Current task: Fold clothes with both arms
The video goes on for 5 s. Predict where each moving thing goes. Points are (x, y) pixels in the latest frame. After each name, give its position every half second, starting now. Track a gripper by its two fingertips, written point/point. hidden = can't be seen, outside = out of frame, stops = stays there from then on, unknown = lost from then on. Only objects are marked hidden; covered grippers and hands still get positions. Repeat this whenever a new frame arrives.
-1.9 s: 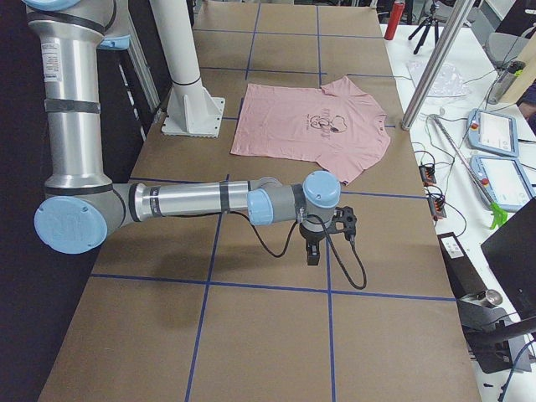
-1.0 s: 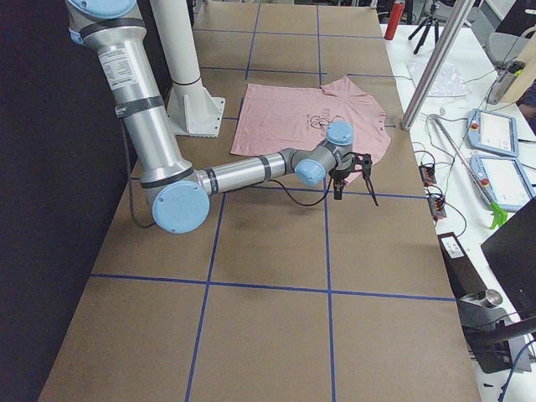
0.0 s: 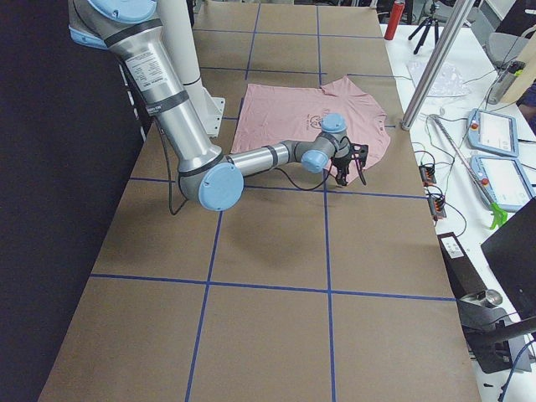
robot's left gripper: outside outside outside outside outside outside (306, 2)/(304, 5) (322, 35)/(322, 40) (337, 67)/(339, 74) (342, 74)/(344, 81) (343, 77)/(344, 82)
robot's right gripper: (347, 174)/(345, 185) (347, 179)/(345, 189) (348, 178)/(346, 186) (350, 175)/(349, 176) (352, 155)/(352, 156) (351, 141)/(350, 145) (352, 124)/(349, 140) (352, 133)/(346, 153) (344, 145)/(338, 167) stops

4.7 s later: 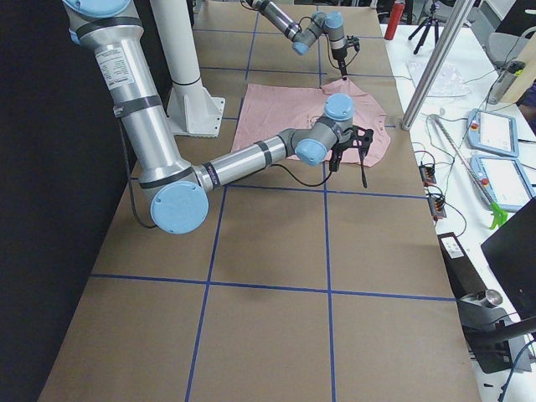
robot's left gripper: (342, 75)/(344, 82) (343, 77)/(344, 82) (347, 78)/(347, 78) (345, 96)/(345, 96) (349, 100)/(350, 102) (344, 94)/(346, 99) (321, 81)/(323, 84) (318, 81)/(319, 84) stops
robot's right gripper: (343, 147)/(336, 168) (343, 146)/(336, 167) (343, 145)/(337, 166) (343, 144)/(337, 166) (341, 144)/(335, 165) (328, 130)/(322, 149) (286, 120)/(277, 137) (249, 129)/(240, 142) (242, 139)/(234, 150) (242, 143)/(233, 153) (240, 146)/(234, 153)

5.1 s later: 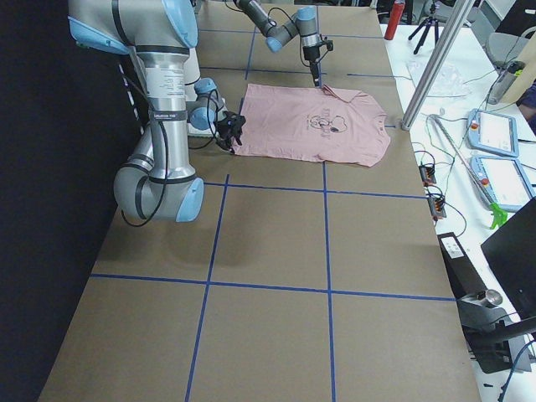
robot's left gripper: (316, 84)/(317, 87) (316, 84)/(317, 88) (315, 84)/(317, 88) (316, 84)/(317, 88) (315, 83)/(317, 86) (292, 83)/(295, 86) (263, 80)/(266, 86) (254, 79)/(256, 86) (250, 83)/(252, 89) stops
robot's right gripper: (240, 146)/(234, 153) (239, 146)/(231, 154) (236, 148)/(230, 155) (233, 152)/(233, 153) (233, 150)/(233, 150) (234, 142)/(233, 143) stops

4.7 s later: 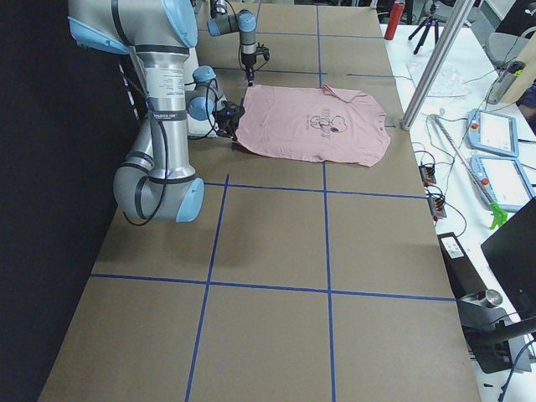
pink t-shirt: (310, 125) (302, 125) (295, 126) (301, 127) (311, 128) (324, 130) (327, 131) stops
robot's left gripper: (250, 86)/(250, 87) (248, 83)/(248, 83) (232, 72)/(232, 72) (238, 68)/(238, 68) (276, 64)/(277, 64) (313, 62)/(313, 62) (337, 76)/(337, 76) (345, 86)/(345, 86) (342, 79)/(346, 83) (338, 78)/(342, 81) (338, 78)/(341, 82)
robot's right gripper: (236, 140)/(236, 141) (232, 141)/(232, 141) (223, 137)/(223, 137) (236, 130)/(235, 130) (278, 123)/(278, 123) (321, 125)/(321, 125) (346, 137)/(346, 137) (357, 153)/(357, 154) (350, 143)/(345, 156) (310, 142)/(301, 157) (300, 151)/(293, 163)

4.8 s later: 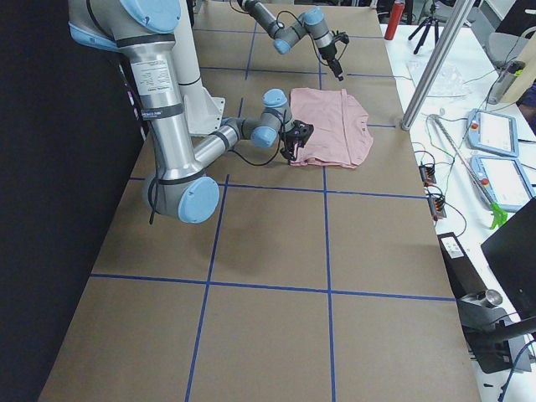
pink t-shirt: (329, 128) (329, 128) (329, 128) (311, 131) (289, 135) (268, 139) stops
robot's left gripper: (338, 78)/(341, 82) (338, 78)/(341, 82) (338, 78)/(341, 82) (338, 78)/(341, 81) (336, 76)/(340, 79) (326, 79)/(331, 80) (307, 83)/(311, 84) (283, 94)/(289, 99) (277, 95)/(283, 101) (275, 96)/(280, 101) (280, 97)/(280, 97)
robot's right gripper: (302, 147)/(294, 161) (299, 155)/(291, 166) (297, 158)/(292, 165) (290, 160)/(290, 160) (258, 147)/(258, 148) (210, 131)/(209, 132) (217, 129)/(207, 141) (251, 120)/(238, 136) (264, 118)/(251, 134) stops

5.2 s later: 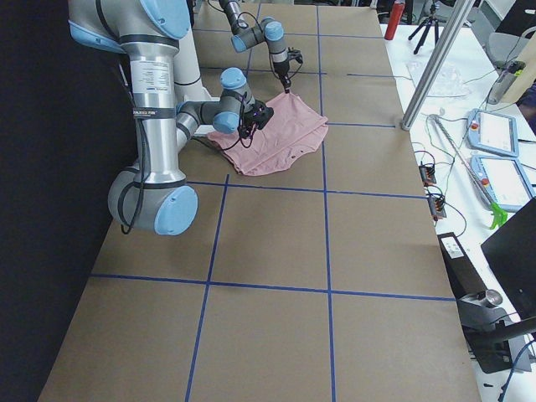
pink t-shirt: (271, 136) (285, 130) (299, 124) (313, 118) stops
robot's left gripper: (288, 93)/(288, 93) (326, 87)/(326, 87) (356, 89)/(356, 90) (349, 77)/(353, 81) (344, 75)/(348, 78) (342, 76)/(347, 79) (342, 77)/(346, 80) (342, 76)/(346, 80) (334, 77)/(338, 79) (290, 81)/(295, 83) (268, 89)/(273, 92)
robot's right gripper: (264, 122)/(252, 138) (264, 123)/(252, 138) (264, 119)/(252, 135) (270, 114)/(259, 129) (276, 116)/(266, 127) (275, 124)/(265, 133) (273, 127)/(265, 135) (270, 130)/(268, 132) (269, 127)/(268, 127) stops

